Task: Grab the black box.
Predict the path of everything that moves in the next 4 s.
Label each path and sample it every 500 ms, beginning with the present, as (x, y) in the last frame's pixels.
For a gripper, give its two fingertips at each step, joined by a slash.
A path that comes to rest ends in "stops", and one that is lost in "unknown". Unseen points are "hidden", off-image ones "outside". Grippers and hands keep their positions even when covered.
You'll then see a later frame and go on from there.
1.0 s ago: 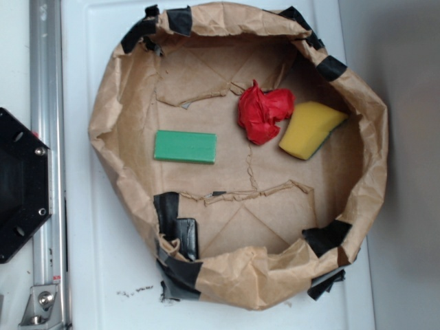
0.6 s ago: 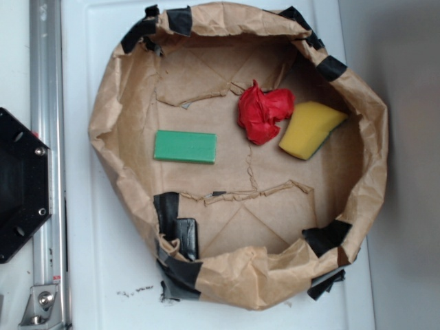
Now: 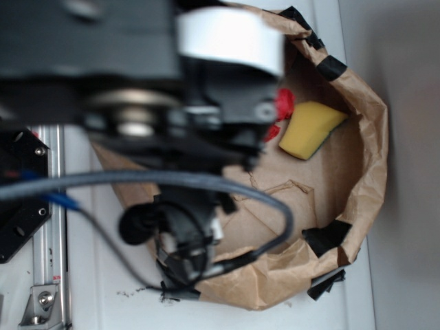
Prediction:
black box: hidden (187, 239) (187, 239) (187, 239) (187, 239) (187, 239) (186, 232) (184, 224) hidden
robot's right gripper: (166, 118)/(193, 204) (177, 126)/(229, 182) (174, 125)/(225, 174) (160, 150)/(216, 184) (162, 175)/(219, 197) (169, 197)/(227, 217) (177, 234)/(232, 256) (180, 223)/(215, 246) (207, 130)/(234, 169)

